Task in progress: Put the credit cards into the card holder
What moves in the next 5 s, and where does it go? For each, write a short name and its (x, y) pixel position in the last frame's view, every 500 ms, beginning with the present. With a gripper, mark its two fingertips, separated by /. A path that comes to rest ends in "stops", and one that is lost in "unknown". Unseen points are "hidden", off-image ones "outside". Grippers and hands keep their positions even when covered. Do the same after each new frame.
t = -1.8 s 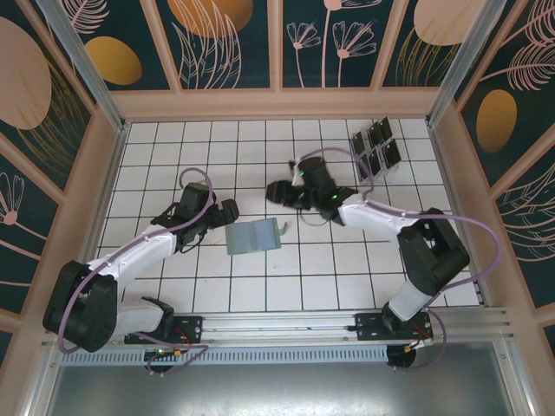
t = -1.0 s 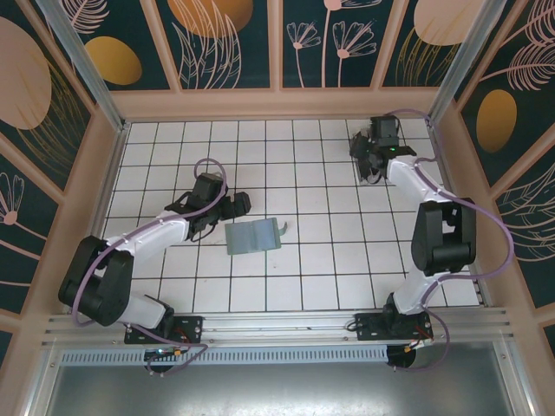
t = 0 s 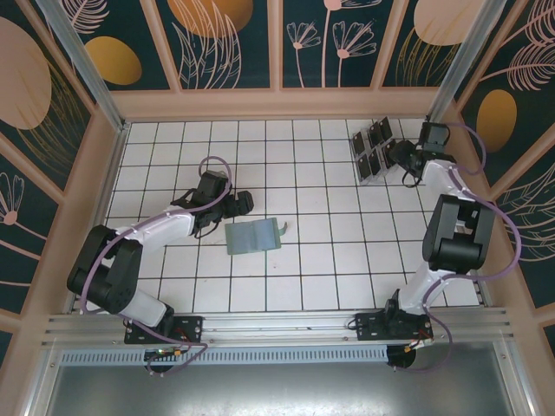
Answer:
clear tiered card stand with black cards: (376, 153) (376, 153) (376, 153) (375, 154) (372, 157) (362, 167) (351, 177) stops
black credit card: (358, 144) (358, 144) (358, 144) (358, 144) (356, 147) (345, 156) (334, 166) stops
robot's left gripper: (220, 207)/(247, 201) (222, 207)/(248, 201) (222, 207)/(249, 201) (223, 206)/(249, 200) (223, 206)/(249, 200) (223, 206)/(249, 201) (221, 205)/(248, 200) (207, 211)/(235, 207) (203, 221)/(231, 216) stops
robot's right gripper: (397, 153)/(408, 161) (389, 158)/(400, 167) (388, 161)/(399, 168) (387, 167)/(396, 174) (385, 170)/(393, 176) (372, 183)/(382, 189) (363, 185)/(374, 192) (334, 152)/(346, 155) (333, 154)/(343, 154) (336, 157)/(342, 157) (343, 156)/(343, 156)

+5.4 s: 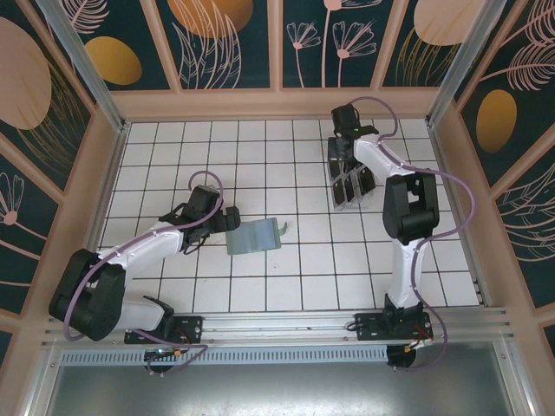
black credit card: (334, 165) (338, 152) (313, 172) (278, 211) (268, 221) (265, 221) (263, 223) (261, 225) (260, 226) stops
robot's left gripper: (204, 220)/(233, 216) (205, 220)/(234, 215) (205, 218)/(234, 214) (202, 221)/(232, 218) (204, 229)/(233, 230) (202, 230)/(232, 231) (201, 229)/(231, 231) (202, 225)/(232, 226) (202, 226)/(232, 229) (201, 231)/(231, 234) (200, 231)/(230, 234)
robot's right gripper: (342, 152)/(342, 152) (349, 134)/(349, 134) (321, 162)/(321, 162) (285, 205)/(285, 205) (274, 216)/(274, 216) (271, 216)/(271, 216) (269, 218)/(269, 218) (268, 220)/(268, 220) (266, 219)/(266, 219) stops

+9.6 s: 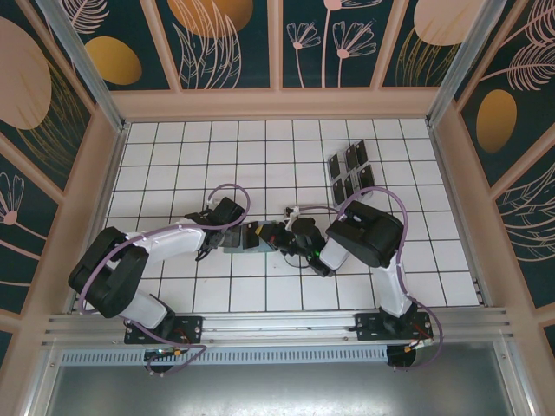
open blue-green card holder: (250, 237) (250, 237) (253, 237) (256, 236) (259, 236) stops
robot's left gripper: (200, 231)/(230, 234) (200, 230)/(230, 233) (198, 217)/(228, 219) (197, 223)/(227, 225) (197, 233)/(228, 236) (198, 238)/(228, 240) (198, 238)/(228, 240) (200, 232)/(230, 237) (199, 214)/(229, 217) (197, 223)/(227, 226) (199, 225)/(228, 228)
robot's right gripper: (258, 230)/(258, 230) (254, 229)/(256, 230) (250, 226)/(258, 229) (253, 226)/(263, 228) (255, 227)/(266, 228) (252, 231)/(262, 232) (249, 234)/(260, 235) (263, 224)/(274, 225) (264, 225)/(272, 226) (263, 230)/(267, 230) (259, 228)/(263, 229)

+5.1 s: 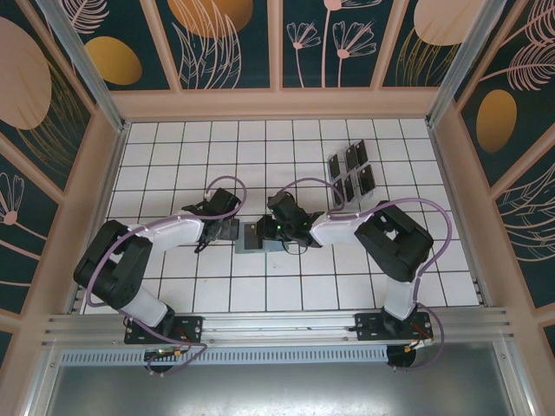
robot's left gripper: (199, 226)/(229, 228) (200, 226)/(230, 229) (200, 226)/(230, 228) (199, 225)/(228, 227) (197, 228)/(227, 230) (198, 229)/(227, 232) (197, 230)/(227, 232) (194, 214)/(225, 212) (205, 223)/(235, 218) (206, 228)/(235, 222) (209, 227)/(238, 221)
robot's right gripper: (259, 229)/(263, 229) (255, 229)/(259, 230) (252, 229)/(258, 230) (254, 232)/(260, 233) (251, 236)/(257, 237) (249, 239)/(255, 239) (247, 238)/(253, 239) (259, 215)/(269, 216) (262, 221)/(273, 219) (265, 228)/(275, 226) (264, 227)/(275, 226)

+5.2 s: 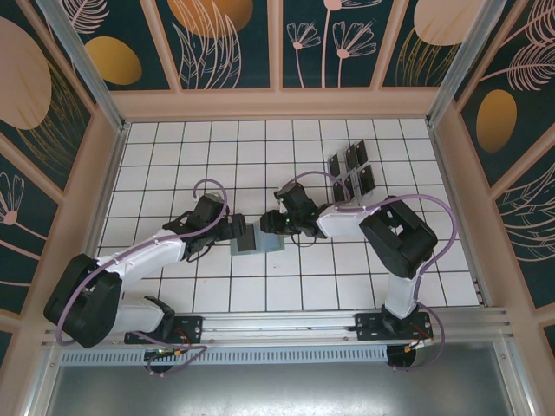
robot's left gripper: (210, 227)/(239, 223) (211, 232)/(240, 229) (211, 230)/(239, 227) (210, 230)/(238, 226) (211, 238)/(240, 235) (220, 237)/(248, 237) (225, 241)/(253, 242) (223, 241)/(251, 242) stops

